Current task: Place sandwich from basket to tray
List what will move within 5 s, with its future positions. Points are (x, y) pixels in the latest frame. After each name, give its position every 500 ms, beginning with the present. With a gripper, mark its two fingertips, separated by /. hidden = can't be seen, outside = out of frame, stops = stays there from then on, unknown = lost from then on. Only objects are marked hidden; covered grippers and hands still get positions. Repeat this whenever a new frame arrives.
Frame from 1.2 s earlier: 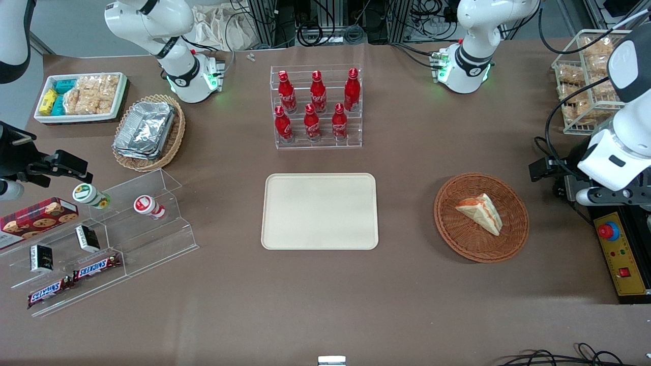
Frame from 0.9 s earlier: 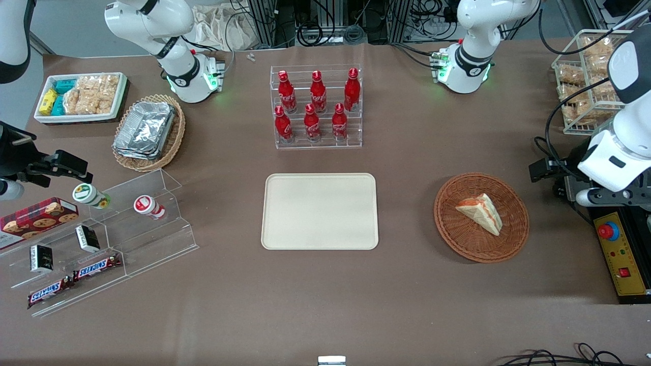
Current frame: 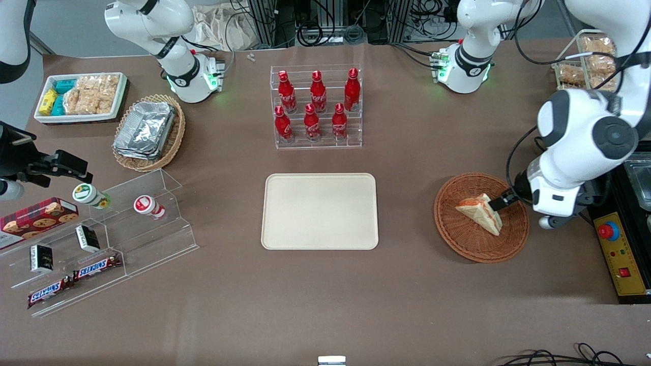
wrapped triangular sandwich: (481, 212) (481, 212) (481, 212) (486, 212) (494, 212) (502, 212) (510, 207) (453, 207) (389, 217) (367, 214) (362, 211)
gripper: (495, 210)/(520, 193) (482, 216)/(501, 199) (478, 218)/(495, 200) (475, 219)/(492, 202) (478, 218)/(484, 210) (495, 215)/(499, 210) (510, 209)/(516, 204) (448, 201)/(455, 198) (374, 212)/(381, 212) (358, 206)/(364, 206) (356, 206)/(366, 205)

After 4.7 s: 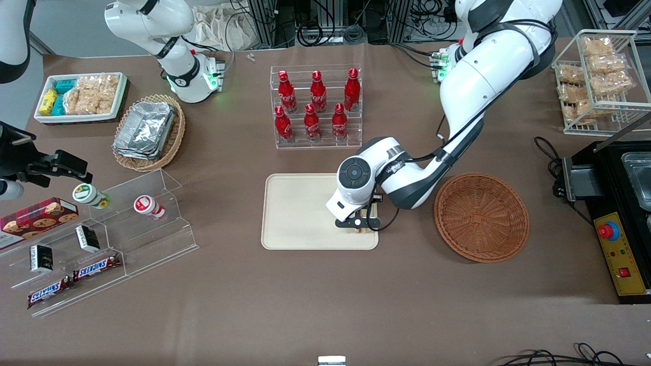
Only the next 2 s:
gripper: (357, 205)/(363, 205) (353, 206)/(369, 206) (351, 216)/(379, 214) (412, 219)/(445, 210) (483, 200)/(518, 188)

